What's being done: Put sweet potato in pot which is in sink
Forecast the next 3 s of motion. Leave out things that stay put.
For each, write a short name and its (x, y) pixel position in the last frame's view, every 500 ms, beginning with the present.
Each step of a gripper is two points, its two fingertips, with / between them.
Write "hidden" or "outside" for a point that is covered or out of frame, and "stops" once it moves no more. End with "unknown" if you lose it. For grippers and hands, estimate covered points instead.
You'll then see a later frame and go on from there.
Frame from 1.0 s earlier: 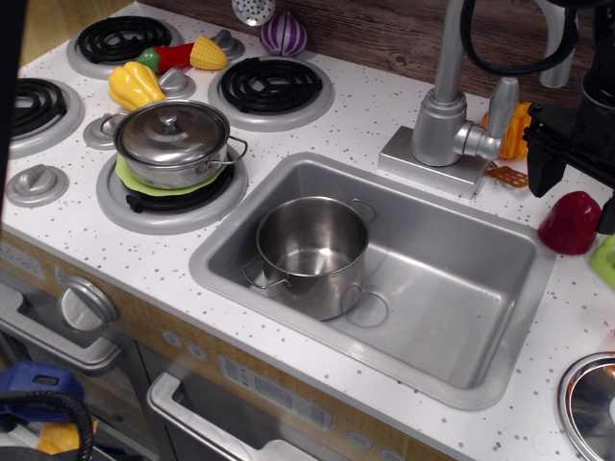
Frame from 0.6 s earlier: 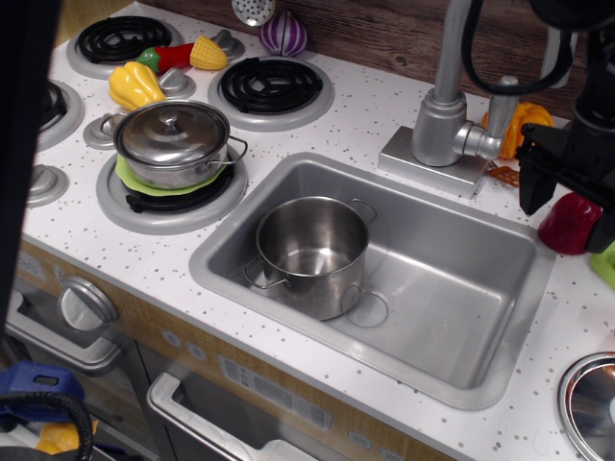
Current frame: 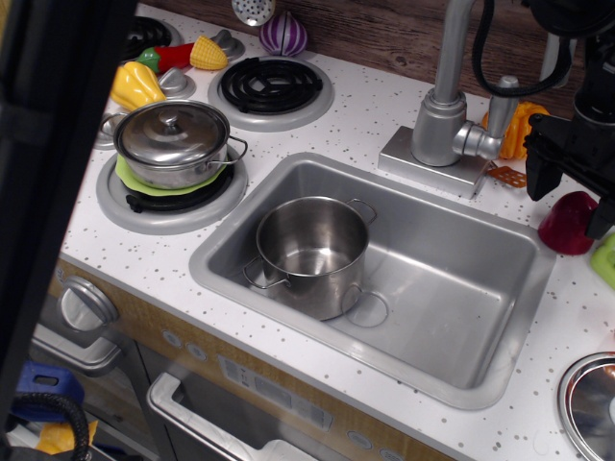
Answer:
dark red toy sweet potato: (570, 223) (568, 223) (565, 222) (534, 218) (504, 214) (420, 214) (332, 178)
black robot gripper: (535, 200)/(594, 238) (537, 207)/(595, 245) (533, 219)/(588, 255) (505, 212)/(555, 252) (477, 205)/(522, 249) (399, 203)/(436, 249) (318, 166)/(344, 210)

